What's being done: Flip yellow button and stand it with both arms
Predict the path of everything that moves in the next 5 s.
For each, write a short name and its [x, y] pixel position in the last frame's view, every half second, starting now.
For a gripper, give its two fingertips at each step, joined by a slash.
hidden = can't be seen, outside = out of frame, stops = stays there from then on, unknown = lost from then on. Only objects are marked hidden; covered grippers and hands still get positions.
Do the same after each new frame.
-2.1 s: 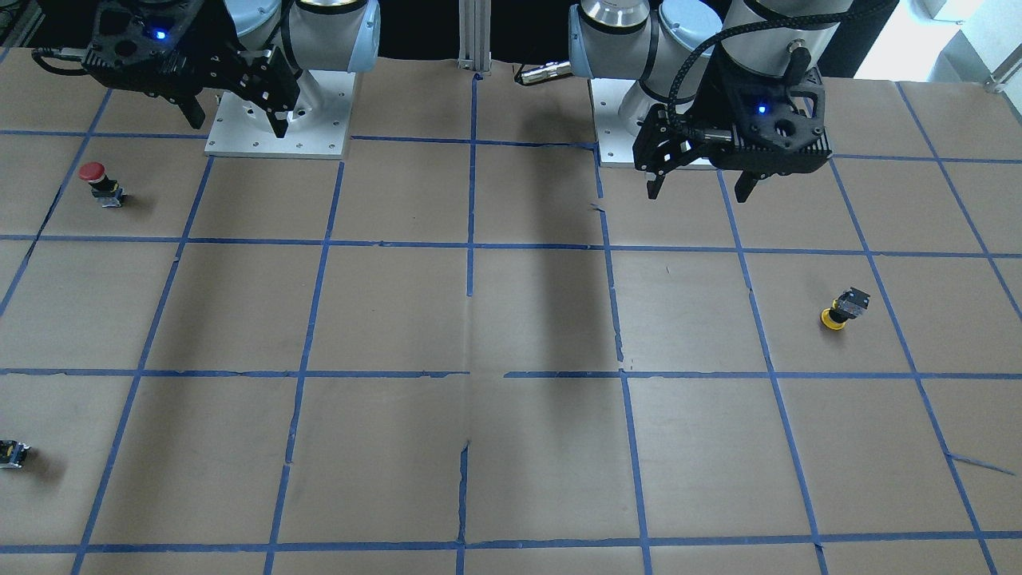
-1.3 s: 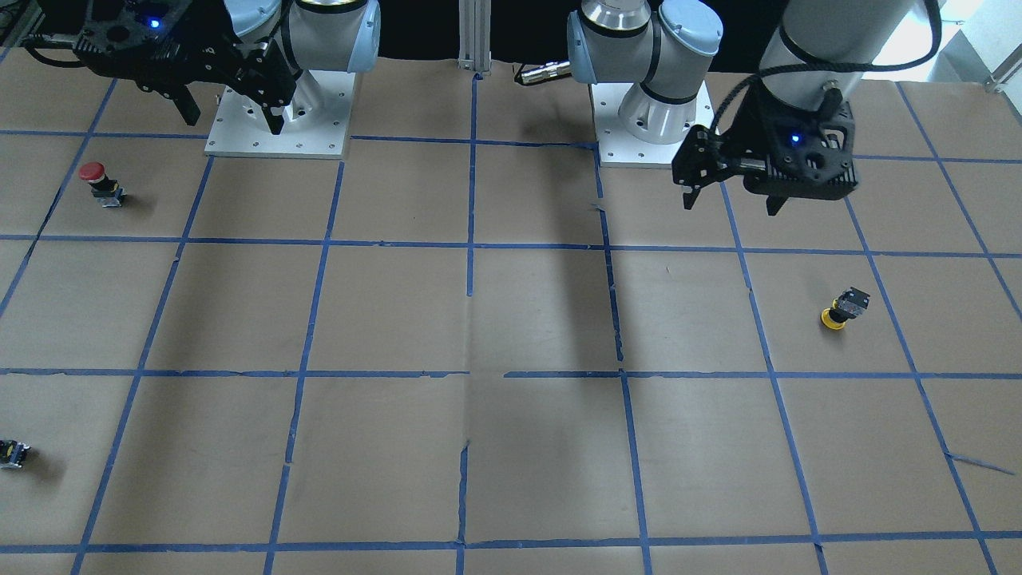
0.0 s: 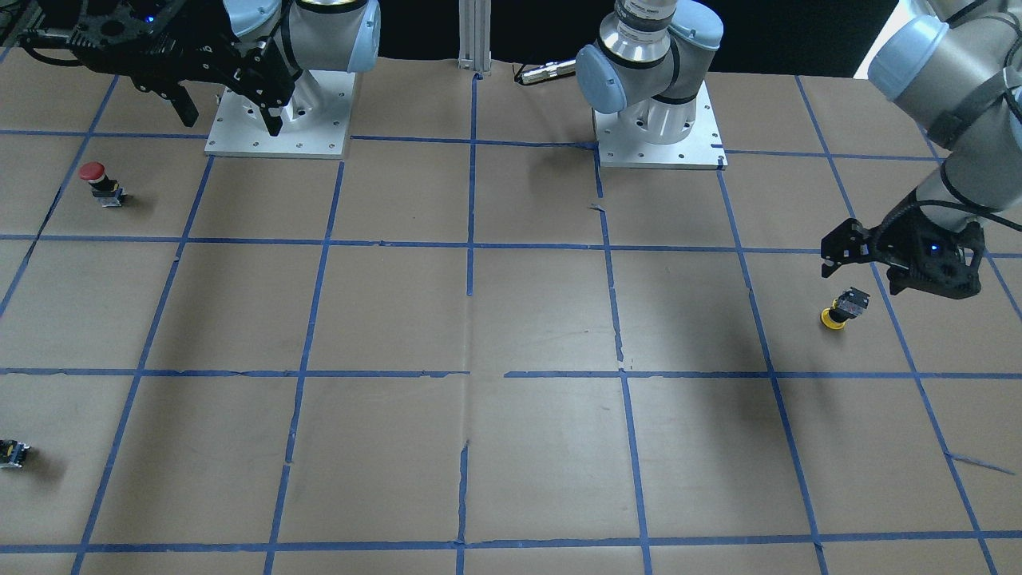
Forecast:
yellow push button: [845, 310] [845, 310] [845, 310] [845, 310] [845, 312] [826, 305] [752, 270] [679, 234] [619, 190] [559, 146] [499, 103]
robot's left gripper: [903, 301]/[844, 284] [898, 310]/[844, 289] [881, 309]/[829, 288] [878, 313]/[825, 293] [870, 314]/[829, 299] [860, 315]/[837, 306] [805, 285]/[784, 275] [696, 238]/[679, 225] [617, 201]/[608, 183] [556, 163]/[550, 141] [512, 117]/[506, 91]
robot's right gripper: [275, 134]/[198, 125] [274, 135]/[197, 127] [272, 135]/[195, 126] [272, 134]/[195, 125] [272, 135]/[195, 126] [276, 134]/[200, 125] [284, 140]/[218, 121] [333, 150]/[287, 130] [348, 152]/[322, 128] [364, 130]/[347, 106] [387, 108]/[373, 87]

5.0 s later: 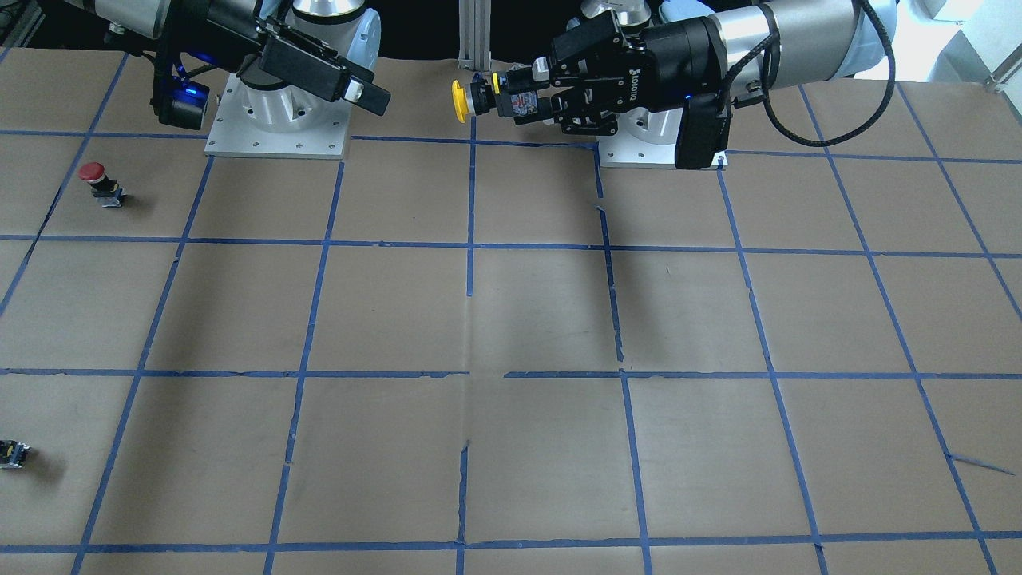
yellow push button: [497, 101] [492, 82] [491, 79] [490, 78] [490, 77] [489, 76] [482, 80] [431, 113] [380, 147] [308, 181] [233, 214]
robot's left gripper: [512, 116]/[506, 90] [506, 100]/[503, 72] [506, 96]/[503, 66] [505, 97]/[503, 67] [505, 96]/[503, 66] [505, 93]/[503, 64] [504, 93]/[503, 63] [517, 107]/[515, 40] [537, 137]/[524, 81] [587, 185]/[549, 147] [647, 219]/[580, 200]
robot's right gripper: [389, 107]/[374, 86] [422, 88]/[407, 69] [430, 82]/[419, 64] [443, 82]/[434, 63] [459, 96]/[447, 73] [468, 96]/[459, 80] [470, 93]/[464, 83] [464, 96]/[459, 85] [360, 160]/[362, 147] [290, 208]/[280, 198] [227, 232]/[211, 219]

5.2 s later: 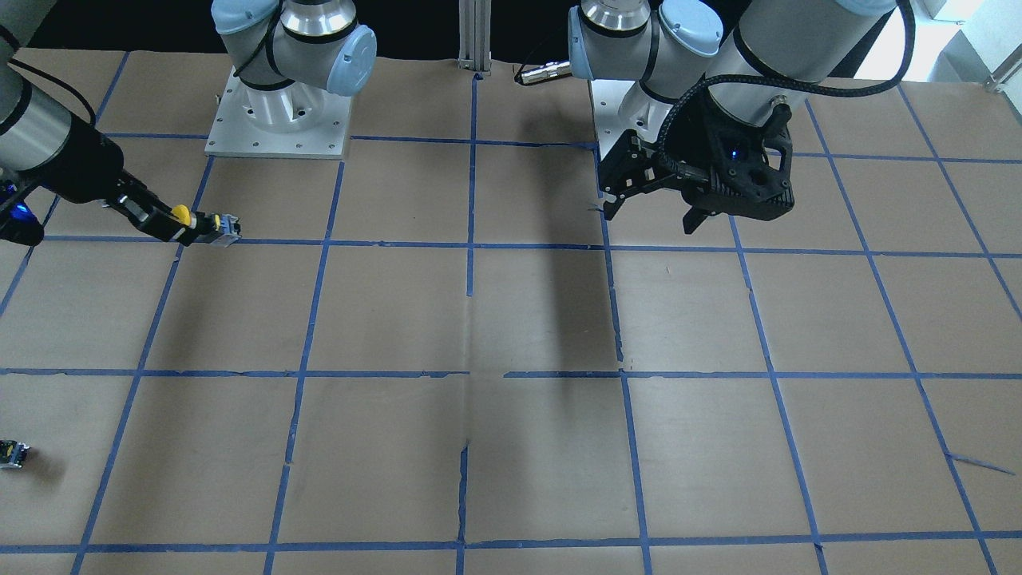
yellow push button: [209, 225] [157, 250] [105, 275] [53, 300] [53, 303] [56, 305] [62, 303] stops
robot's left gripper: [679, 227]/[607, 214] [713, 224]/[636, 214] [731, 223]/[653, 212] [736, 223]/[658, 214] stops
robot's right gripper: [194, 239]/[180, 223] [98, 256]/[85, 236] [39, 301]/[28, 280] [30, 314]/[19, 292] [22, 324]/[12, 302] [34, 318]/[24, 296] [40, 318]/[30, 296] [36, 316]/[20, 284] [21, 320]/outside [36, 297]/outside [132, 258]/[74, 229]

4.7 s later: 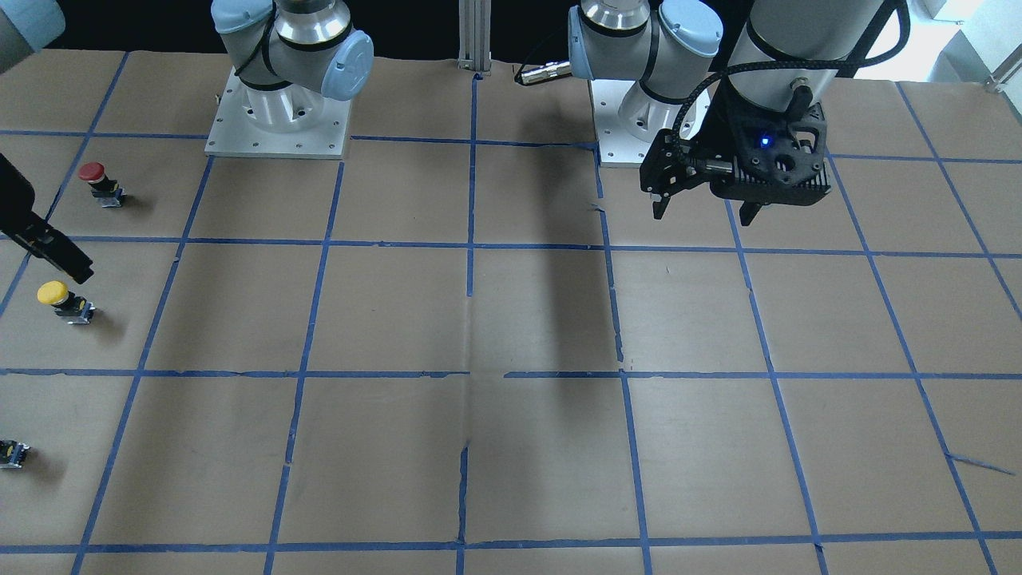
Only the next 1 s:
robot's right gripper: [82, 279]/[30, 243] [196, 238]/[127, 219] [276, 187]/[199, 177]

